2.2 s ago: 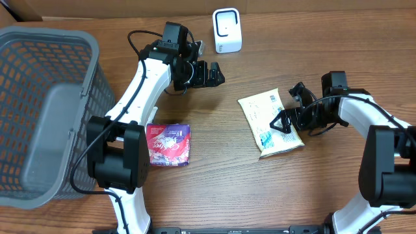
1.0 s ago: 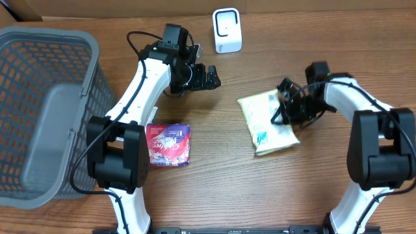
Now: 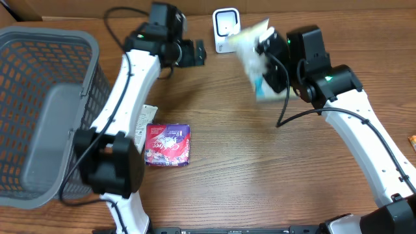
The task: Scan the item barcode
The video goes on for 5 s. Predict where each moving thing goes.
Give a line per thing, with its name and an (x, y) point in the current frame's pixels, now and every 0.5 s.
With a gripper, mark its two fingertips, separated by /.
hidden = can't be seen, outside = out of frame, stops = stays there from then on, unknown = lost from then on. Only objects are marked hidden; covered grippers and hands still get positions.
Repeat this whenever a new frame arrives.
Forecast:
cream snack bag: (262, 62) (269, 28) (264, 7) (250, 8) (250, 14) (253, 15) (313, 12) (373, 55) (408, 131) (406, 127) (406, 124)
robot's left gripper: (173, 57)/(203, 54) (152, 34)/(187, 30) (151, 39)/(186, 35) (151, 39)/(186, 35) (151, 39)/(186, 35) (151, 39)/(186, 35) (151, 39)/(186, 35) (151, 40)/(186, 35) (151, 40)/(186, 35) (151, 49)/(185, 45) (113, 62)/(156, 58)
robot's right gripper: (271, 65)/(271, 65) (280, 1)/(280, 1) (260, 13)/(260, 13) (253, 7)/(253, 7) (254, 22)/(254, 22) (255, 21)/(255, 21) outside outside (415, 122)/outside (298, 75)/(329, 83) (210, 135)/(226, 129)

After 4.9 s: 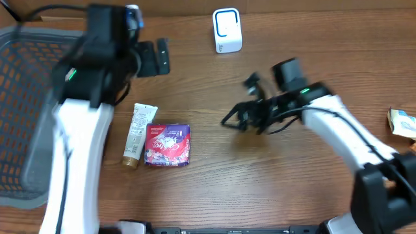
pink and purple pack: (168, 145) (168, 145) (167, 146) (174, 147) (229, 132) (298, 104) (285, 119) (268, 139) stops
robot's left gripper: (124, 58)/(164, 53) (98, 89)/(143, 84) (92, 89)/(138, 84) (88, 93)/(134, 87) (89, 91)/(134, 80) (114, 72)/(153, 60) (135, 71)/(171, 60) (127, 71)/(162, 60) (123, 76)/(160, 67) (123, 78)/(160, 69) (123, 82)/(160, 73)
robot's right gripper: (222, 128)/(239, 123) (198, 130)/(215, 123) (181, 128)/(197, 120) (183, 144)/(183, 144) (248, 126)/(248, 125) (313, 112)/(314, 112) (276, 132)/(278, 129) (241, 183)/(259, 164) (245, 139)/(283, 141) (292, 127)/(318, 137) (280, 125)/(302, 128)

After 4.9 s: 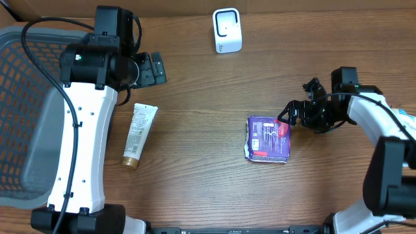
pink and purple pack: (268, 139) (265, 142) (272, 139) (278, 75) (280, 13) (266, 1) (241, 11) (233, 14) (230, 16) (239, 14) (343, 67)
robot's right gripper: (281, 123)/(303, 125) (268, 134)/(276, 134) (276, 132)/(277, 132) (291, 79)/(292, 79) outside outside (238, 8)/(239, 8) (224, 20)/(225, 19) (223, 20)/(223, 20) (237, 13)/(237, 12) (345, 66)/(346, 65)

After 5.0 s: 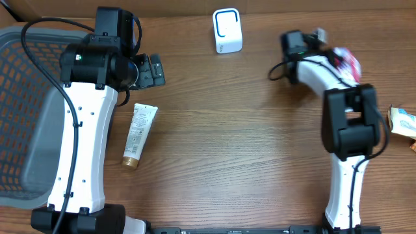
pink and purple pack: (343, 67) (404, 113) (404, 117) (397, 117) (391, 116) stops
white tube with gold cap: (138, 135) (138, 135) (138, 135) (138, 135) (138, 135) (138, 135) (138, 135) (142, 135) (160, 133) (181, 131) (206, 129)
robot's left gripper: (121, 84)/(158, 74) (121, 84)/(158, 75) (121, 84)/(158, 75) (121, 84)/(158, 75) (120, 66)/(157, 57) (126, 110)/(161, 108) (132, 139)/(163, 138) (125, 147)/(147, 145) (139, 151)/(150, 149) (191, 138)/(203, 140) (202, 132)/(228, 140)
robot's right gripper: (345, 66)/(346, 65) (412, 117)/outside (402, 27)/outside (241, 83)/(269, 87) (183, 120)/(207, 116) (264, 94)/(290, 104) (281, 89)/(306, 99) (264, 98)/(290, 104) (265, 99)/(292, 104) (266, 101)/(294, 106) (264, 103)/(290, 110)

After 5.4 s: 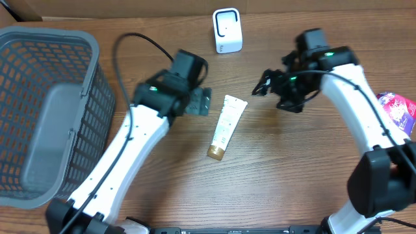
robot's left gripper: (168, 95)/(202, 100) (154, 95)/(190, 98) (148, 97)/(184, 101) (117, 106)/(155, 103) (118, 106)/(155, 103) (121, 107)/(158, 103) (122, 110)/(159, 106) (136, 100)/(171, 96) (168, 123)/(197, 118) (194, 146)/(194, 146) (202, 135)/(202, 135)
robot's right gripper: (255, 98)/(278, 108) (227, 118)/(254, 125) (216, 115)/(243, 125) (215, 117)/(240, 127) (215, 123)/(242, 130) (226, 106)/(251, 116) (232, 119)/(249, 134) (215, 122)/(230, 142) (221, 122)/(235, 142) (223, 124)/(235, 141) (224, 125)/(235, 140)

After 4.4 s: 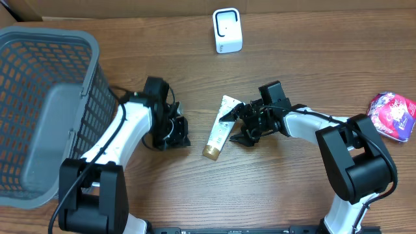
white tube with gold cap: (222, 127) (222, 127) (222, 127) (221, 127) (213, 125) (214, 124) (215, 123) (218, 122) (237, 121) (253, 106) (257, 89)
robot's left gripper: (188, 144)/(188, 144) (202, 139)/(202, 139) (207, 138)/(207, 138) (209, 139)/(209, 139) (208, 140)/(208, 140) (203, 129)/(203, 129) (205, 128)/(205, 128) (205, 128)/(205, 128) (207, 129)/(207, 129) (205, 129)/(212, 122) (204, 129)/(218, 113)
robot's right gripper: (223, 124)/(235, 141) (224, 125)/(235, 140) (226, 125)/(235, 138) (224, 121)/(231, 133) (220, 126)/(226, 134) (216, 120)/(227, 134) (219, 124)/(224, 130) (221, 125)/(222, 126) (247, 123)/(248, 124) (258, 102)/(258, 102) (266, 94)/(267, 94)

